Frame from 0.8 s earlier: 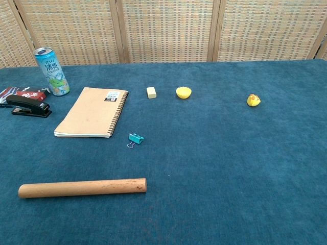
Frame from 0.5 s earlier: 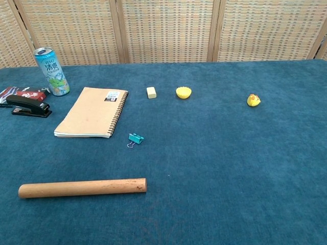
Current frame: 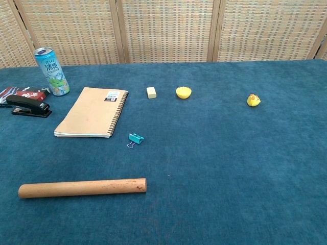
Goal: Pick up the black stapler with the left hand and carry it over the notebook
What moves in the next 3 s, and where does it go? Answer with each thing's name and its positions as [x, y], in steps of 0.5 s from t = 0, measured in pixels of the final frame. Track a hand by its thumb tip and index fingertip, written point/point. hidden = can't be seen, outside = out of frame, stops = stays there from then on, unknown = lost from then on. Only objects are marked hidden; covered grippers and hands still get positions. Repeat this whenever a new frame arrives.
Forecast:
black stapler: [29, 106] [29, 106] [29, 106] [32, 97] [55, 94] [75, 95] [81, 99]
robot hand: outside [18, 114]/[35, 90] [34, 113]/[38, 98] [38, 104]/[39, 91] [55, 103]/[60, 89] [72, 104]/[79, 90] [77, 106]/[85, 93]

